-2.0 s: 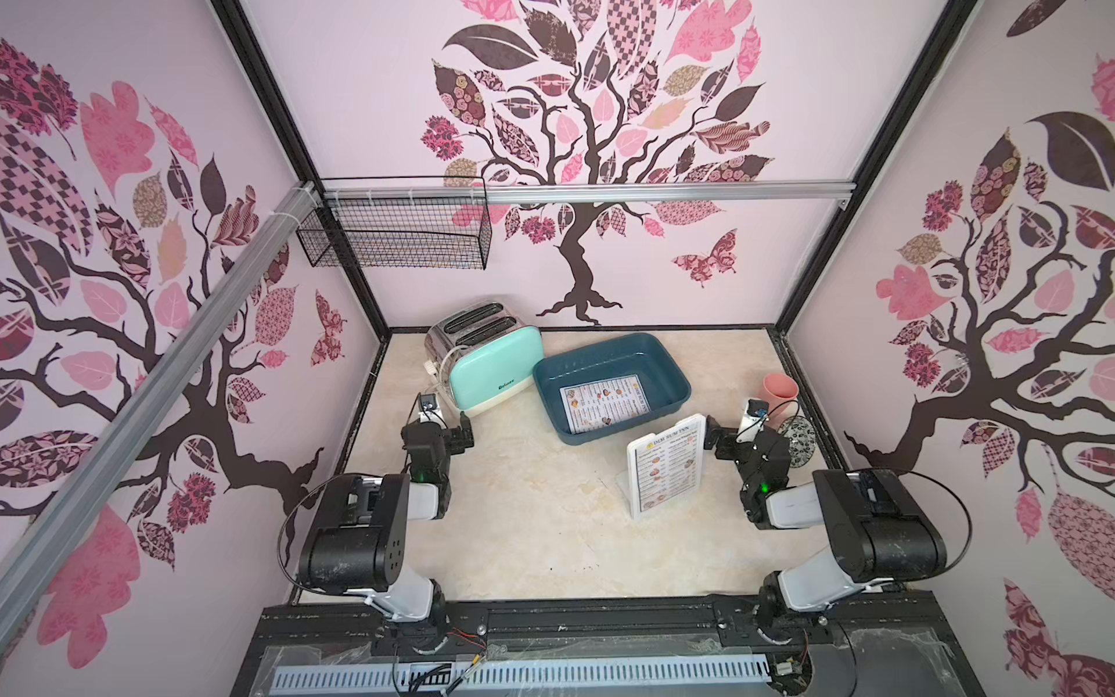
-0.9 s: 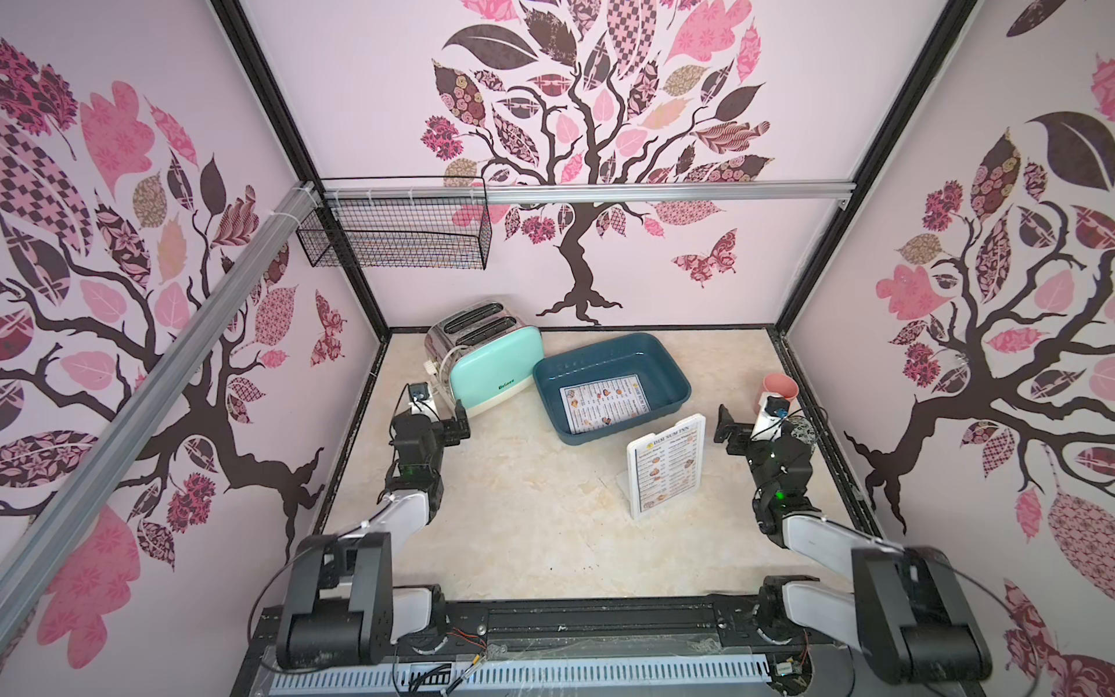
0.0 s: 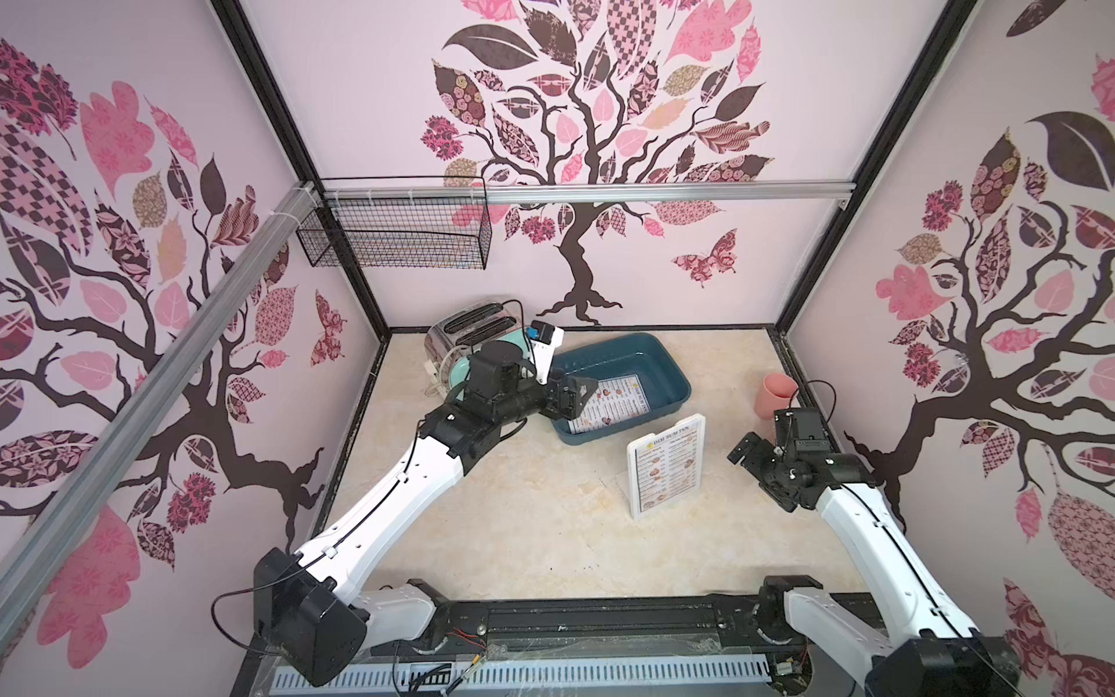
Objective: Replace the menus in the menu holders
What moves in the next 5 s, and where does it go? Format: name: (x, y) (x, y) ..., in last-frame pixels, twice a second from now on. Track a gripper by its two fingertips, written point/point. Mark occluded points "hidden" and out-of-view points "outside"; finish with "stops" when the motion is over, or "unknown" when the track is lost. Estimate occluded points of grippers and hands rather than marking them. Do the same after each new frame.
robot's left gripper: (564, 372)/(596, 383) (629, 416)/(654, 425) (636, 410)/(658, 416) (651, 408)/(665, 411) (664, 409)/(677, 412) (666, 417)/(677, 420) (666, 421)/(673, 423) (670, 422)/(671, 422) (668, 421)/(673, 423) (671, 422)/(674, 423) (667, 404)/(677, 408)
robot's right gripper: (735, 453)/(772, 484) (698, 468)/(733, 496) (686, 450)/(716, 477) (699, 459)/(735, 484) (706, 467)/(743, 493) stops

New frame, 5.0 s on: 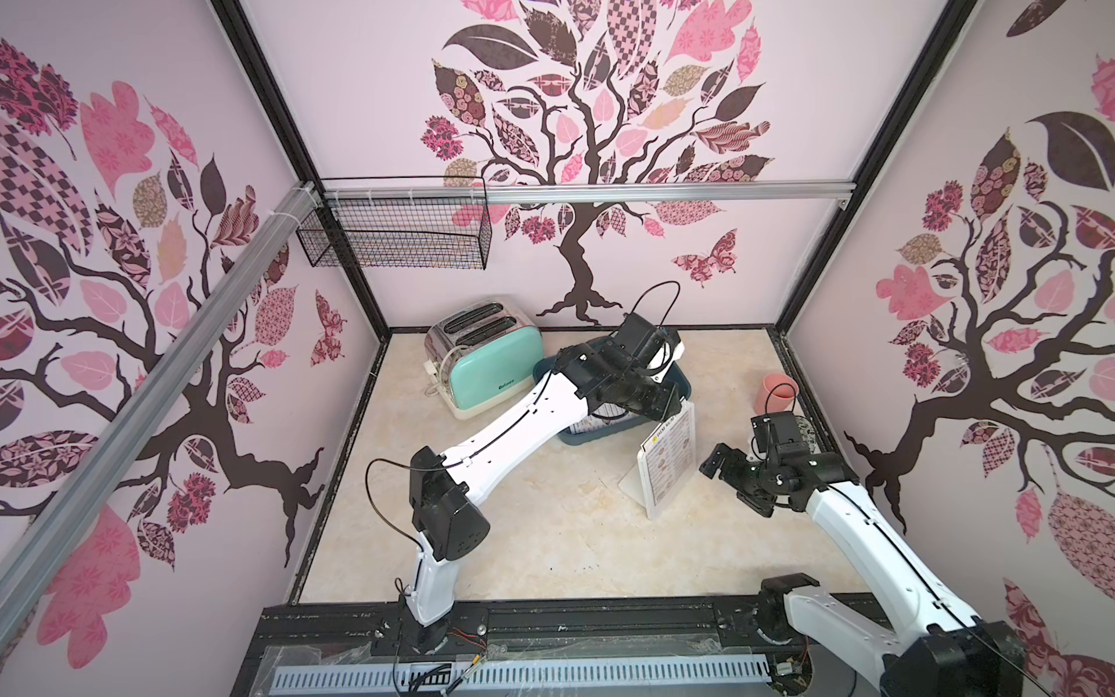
printed food menu sheet: (669, 457) (669, 457) (669, 457) (669, 457) (662, 432) (627, 382) (525, 478) (519, 576) (506, 530) stops
robot's left gripper: (667, 404)/(677, 408) (654, 411)/(671, 417) (661, 419)/(668, 422) (665, 422)/(665, 422) (659, 400)/(659, 400) (613, 358)/(613, 358) (510, 523)/(510, 523) (520, 535)/(520, 535) (512, 484)/(512, 484) (509, 469)/(509, 477) (503, 399)/(518, 423)
robot's right gripper: (701, 468)/(739, 493) (701, 468)/(739, 493) (701, 468)/(739, 493) (701, 469)/(738, 493) (702, 467)/(741, 490) (724, 416)/(767, 432) (727, 407)/(771, 421) (725, 413)/(769, 427) stops

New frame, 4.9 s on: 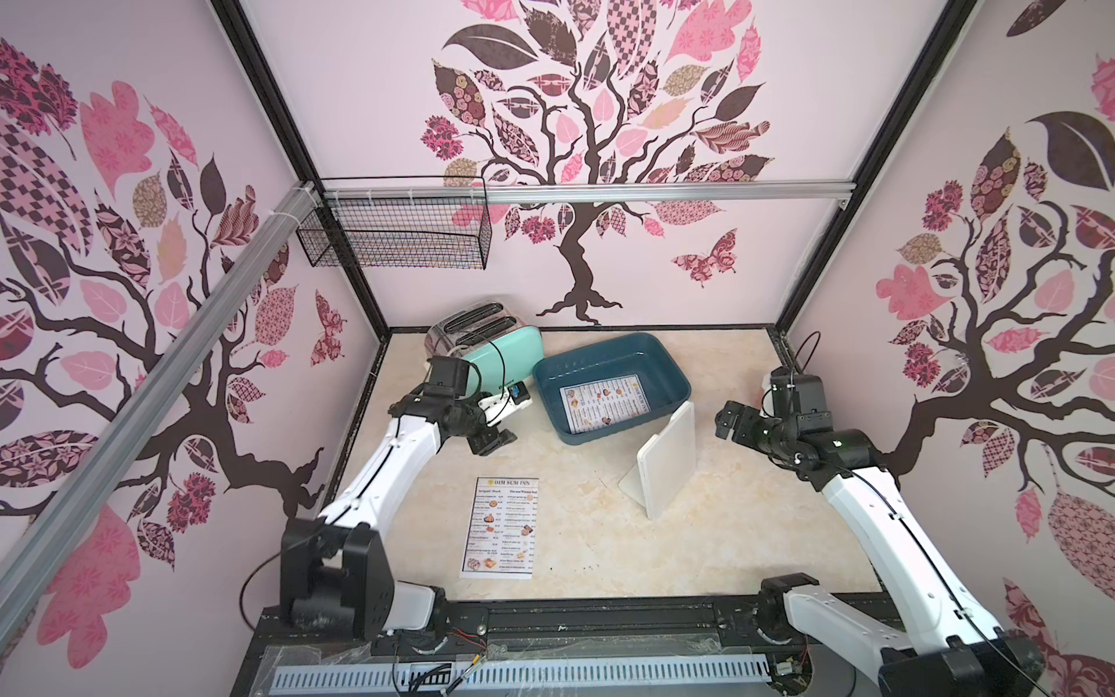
Dim Sum Inn menu sheet: (605, 403) (605, 403) (605, 403) (605, 403) (605, 408) (606, 414) (611, 419) (610, 420) (592, 420) (578, 420) (577, 420)
robot's left gripper: (503, 415)/(513, 439) (505, 394)/(529, 388) (529, 402)/(547, 391) (538, 405)/(546, 399) (540, 404)/(542, 403) (541, 410)/(543, 409) (546, 412)/(547, 411) (546, 412)/(549, 411) (545, 413)/(553, 408) (539, 413)/(559, 403) (562, 397)/(580, 407)
robot's right gripper: (718, 417)/(762, 431) (689, 365)/(724, 381) (652, 363)/(680, 372) (649, 362)/(677, 369) (637, 365)/(664, 371) (629, 376)/(658, 382) (632, 388)/(663, 393) (624, 394)/(656, 398) (596, 397)/(622, 404) (578, 406)/(602, 412) (577, 406)/(600, 414)

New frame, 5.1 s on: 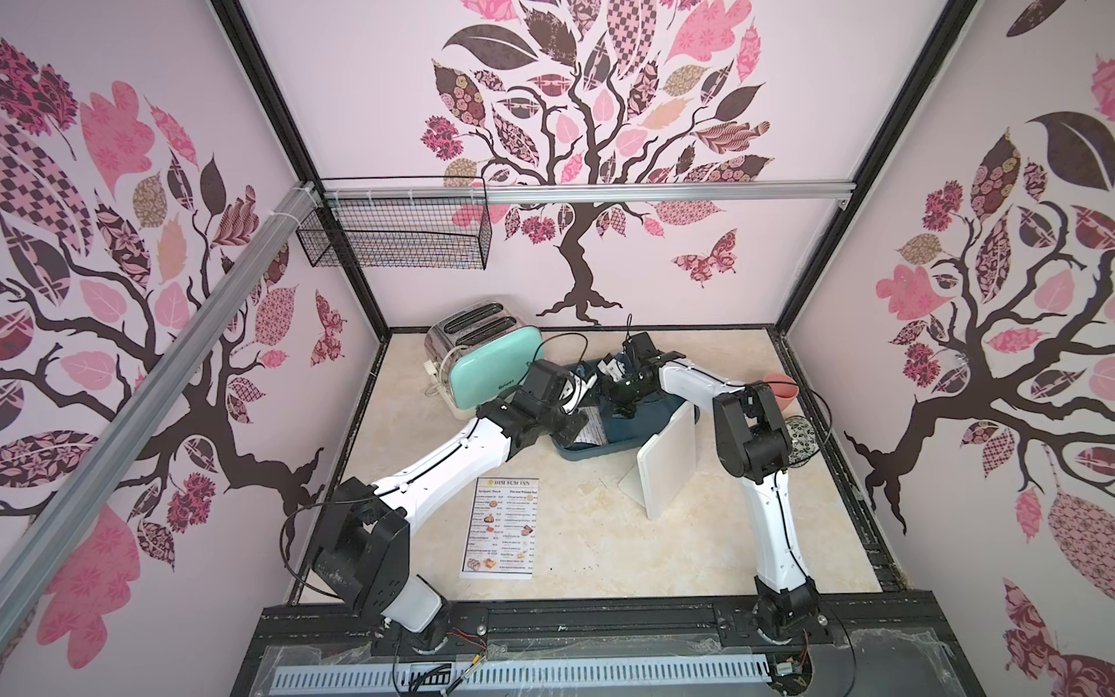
Dim Sum Inn menu sheet: (577, 420) (577, 420) (577, 420) (577, 420) (577, 420) (577, 419) (589, 404) (606, 382) (618, 368) (622, 360) (627, 352)
robot's left gripper: (568, 406)/(584, 418) (571, 427)/(580, 448) (570, 426)/(578, 446) (571, 424)/(578, 444) (569, 426)/(574, 441) (570, 428)/(570, 428) (578, 394)/(578, 394) (589, 369)/(589, 369) (591, 366)/(591, 366) stops
robot's right gripper: (577, 406)/(600, 414) (576, 406)/(599, 415) (576, 406)/(599, 415) (576, 406)/(599, 415) (576, 407)/(600, 416) (585, 395)/(609, 411) (631, 342)/(652, 369) (644, 350)/(656, 388) (646, 344)/(649, 382) (646, 339)/(644, 358) (645, 342)/(645, 342)

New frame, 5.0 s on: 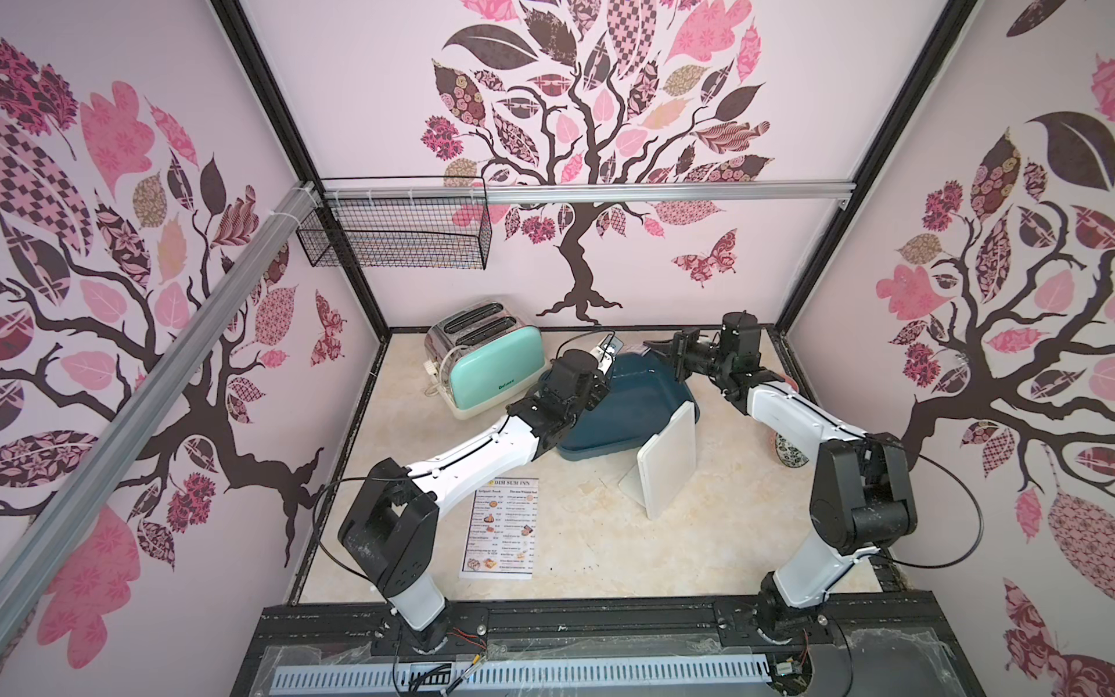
Dim Sum Inn menu sheet: (627, 352) (657, 328) (695, 343) (690, 373) (673, 389) (676, 390) (632, 382) (639, 383) (646, 387) (657, 387) (725, 338)
robot's left gripper: (591, 359)/(594, 361) (533, 336)/(565, 355) (586, 310)/(612, 352) (665, 333)/(671, 387) (665, 360)/(667, 386) (662, 386)/(662, 386) (607, 385)/(607, 385) (614, 385)/(614, 385) (616, 385)/(616, 385) (615, 374)/(620, 395) (589, 437)/(611, 460)
robot's right gripper: (645, 342)/(645, 342) (663, 311)/(663, 311) (702, 336)/(702, 336) (735, 371)/(735, 371) (725, 379)/(725, 379) (711, 395)/(725, 364) (691, 425)/(717, 391) (680, 421)/(684, 392) (683, 406)/(683, 395) (685, 398)/(685, 398) (751, 355)/(751, 355)

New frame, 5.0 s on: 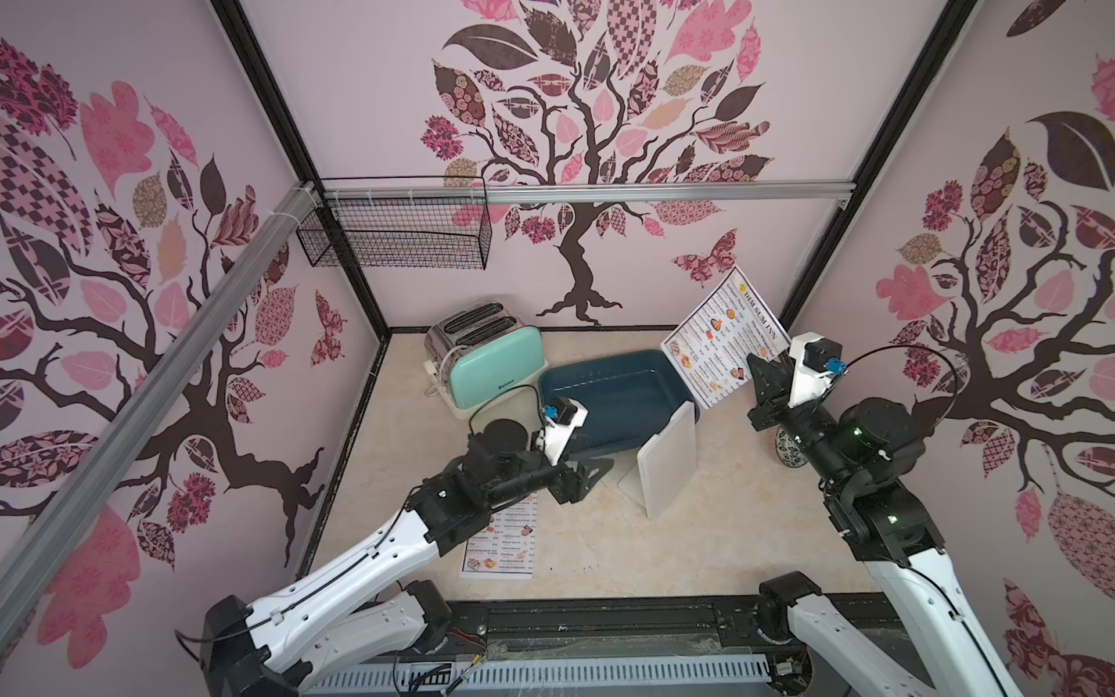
Dim Sum Inn menu sheet: (725, 338) (770, 339) (766, 344) (753, 357) (702, 394) (678, 418) (653, 418) (639, 422) (659, 409) (678, 393) (666, 399)
white menu holder: (666, 460) (666, 460) (664, 462) (649, 478) (617, 505) (620, 512) (619, 512) (618, 512) (618, 504) (615, 496) (615, 495)
robot's left gripper: (589, 437)/(611, 460) (624, 459)/(649, 476) (648, 462)/(654, 466) (622, 464)/(624, 468) (587, 492)/(587, 496) (587, 475)/(587, 499) (572, 483)/(575, 511) (570, 477)/(575, 499) (575, 464)/(579, 478) (565, 443)/(573, 461) (551, 452)/(563, 469)
robot's right gripper: (751, 355)/(751, 355) (780, 355)/(780, 355) (780, 362)/(780, 362) (769, 370)/(769, 370) (716, 414)/(716, 414) (708, 426)/(708, 426) (680, 422)/(680, 422) (668, 424)/(668, 424) (687, 418)/(687, 418) (698, 398)/(698, 398) (685, 401)/(685, 401)

